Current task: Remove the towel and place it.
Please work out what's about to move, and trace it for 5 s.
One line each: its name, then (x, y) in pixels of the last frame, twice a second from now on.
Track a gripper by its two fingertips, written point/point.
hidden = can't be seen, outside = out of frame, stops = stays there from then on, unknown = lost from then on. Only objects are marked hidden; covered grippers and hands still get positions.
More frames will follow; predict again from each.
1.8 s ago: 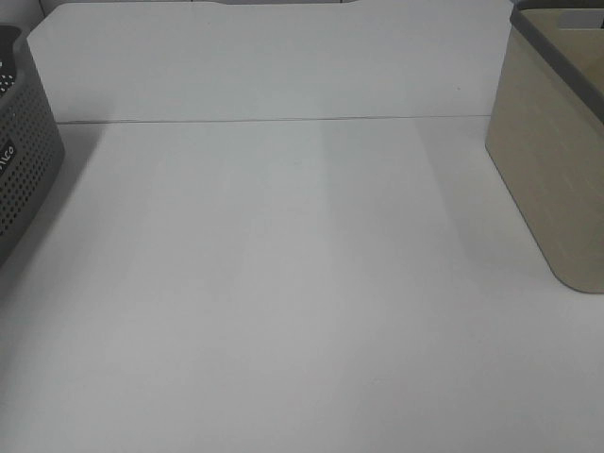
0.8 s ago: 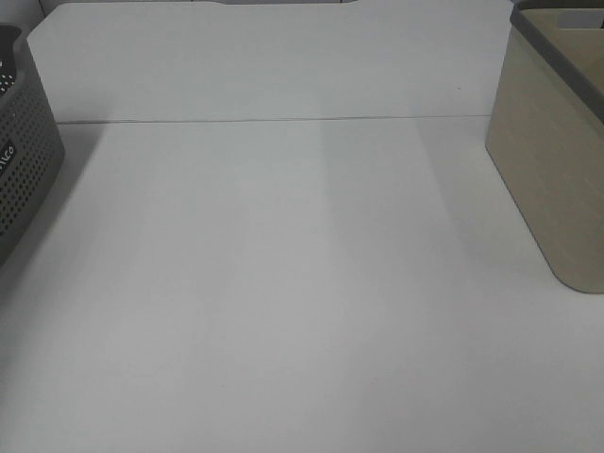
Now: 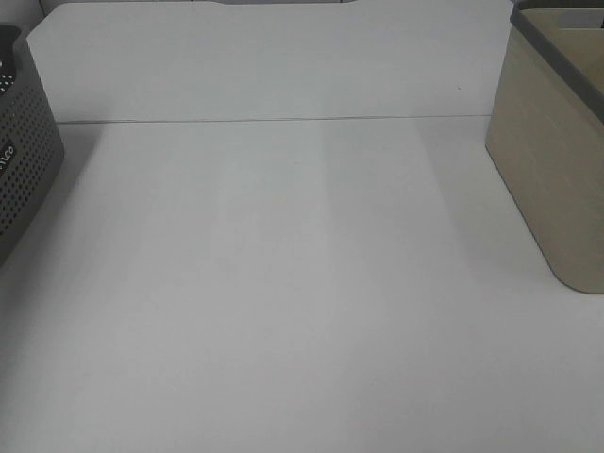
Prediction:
blue towel: hidden hidden hidden (30, 80) (78, 73) (116, 76) (146, 77) (158, 83) (164, 87) (174, 88) (174, 91)
right gripper: outside outside outside outside outside outside (523, 144)/(528, 124) (401, 132)/(416, 110) (321, 124)/(364, 91) (249, 162)/(298, 110) (237, 161)/(277, 127)

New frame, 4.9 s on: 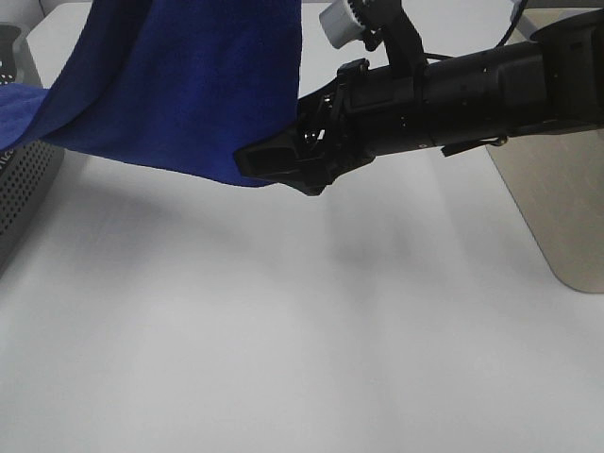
blue towel: (174, 91) (179, 92) (184, 91) (246, 111) (296, 123) (302, 114) (324, 104) (327, 108) (297, 118) (274, 88) (281, 56)
right gripper: (235, 160)/(278, 123) (254, 173)/(271, 156) (277, 159)/(282, 152) (364, 116)/(368, 109) outside outside outside outside outside outside outside

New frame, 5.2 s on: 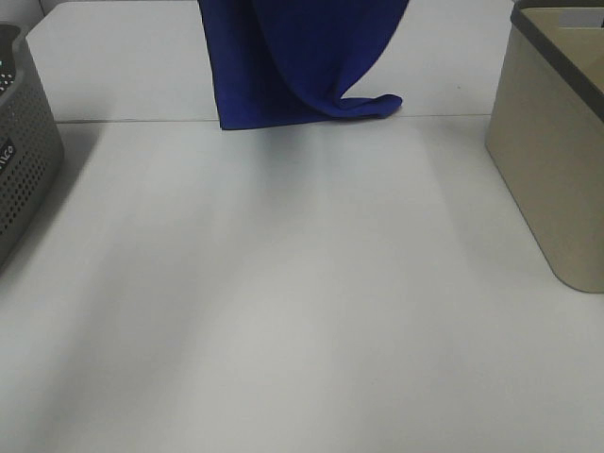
blue towel: (293, 59) (308, 67) (288, 74) (282, 137) (293, 173) (294, 214) (293, 257) (293, 294) (294, 312) (300, 321) (287, 318)
left gripper: outside outside (151, 8)/(157, 8) (115, 90)/(122, 88) (87, 194)/(96, 191) (66, 285)/(75, 282) (46, 375)/(55, 372) (30, 446)/(40, 444) outside outside outside
right gripper: outside (449, 15)/(455, 17) (440, 13)/(446, 16) (442, 130)/(450, 134) (462, 203)/(471, 207) (487, 278)/(496, 282) (512, 354)/(521, 358) (531, 415)/(542, 419) outside outside outside

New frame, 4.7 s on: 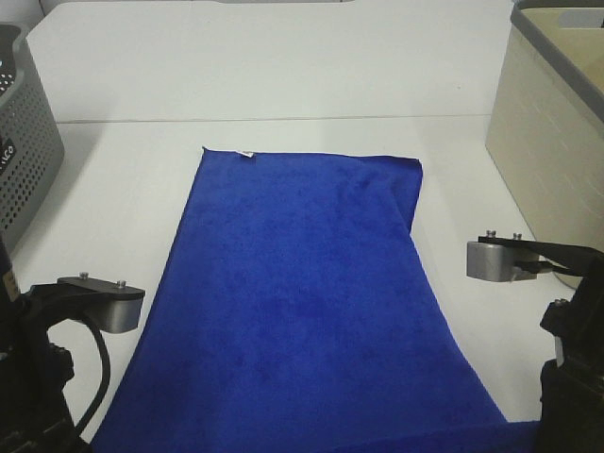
blue towel: (300, 321) (280, 316) stops
beige bin with grey rim: (557, 146) (557, 146) (557, 146) (557, 146) (557, 146) (557, 146) (557, 146) (558, 143) (560, 139) (563, 134) (564, 130)
left gripper: outside outside outside outside (0, 257)/(61, 272) (17, 185)/(78, 192) (91, 129)/(143, 133) (132, 127)/(177, 131) (140, 129)/(184, 132) stops
right gripper: outside outside outside outside (478, 183)/(531, 181) (483, 110)/(531, 115) (453, 99)/(493, 105) (451, 97)/(489, 98) (471, 76)/(512, 74) (496, 52)/(541, 47) (485, 60)/(531, 54)

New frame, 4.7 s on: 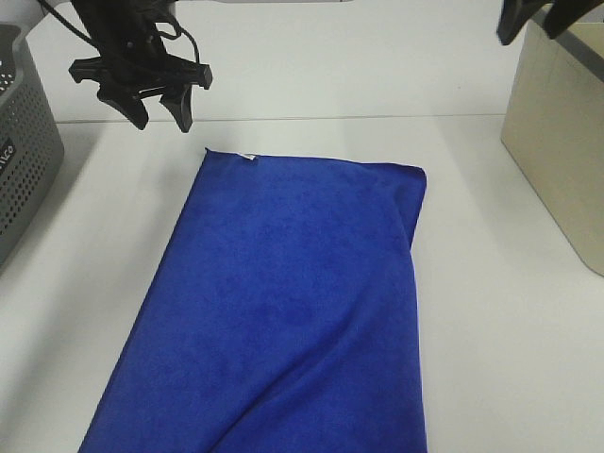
blue towel: (278, 315) (278, 315) (278, 315) (278, 315) (278, 315) (278, 315) (278, 315) (278, 315) (279, 315) (283, 315) (295, 308)
left gripper: (142, 129)/(186, 132) (144, 129)/(188, 132) (146, 129)/(189, 132) (146, 129)/(189, 132) (140, 136)/(182, 142) (154, 163)/(197, 169) (162, 167)/(204, 171) (172, 171)/(209, 174) (191, 170)/(212, 172) (211, 169)/(219, 170) (205, 154)/(211, 154)
right gripper: (504, 43)/(551, 38) (476, 68)/(520, 63) (448, 92)/(489, 87) (421, 120)/(460, 116) (409, 169)/(445, 166) (400, 179)/(438, 176) (394, 189)/(432, 186) (397, 190)/(430, 187) (406, 189)/(425, 186) (408, 183)/(416, 182) (401, 155)/(407, 154)

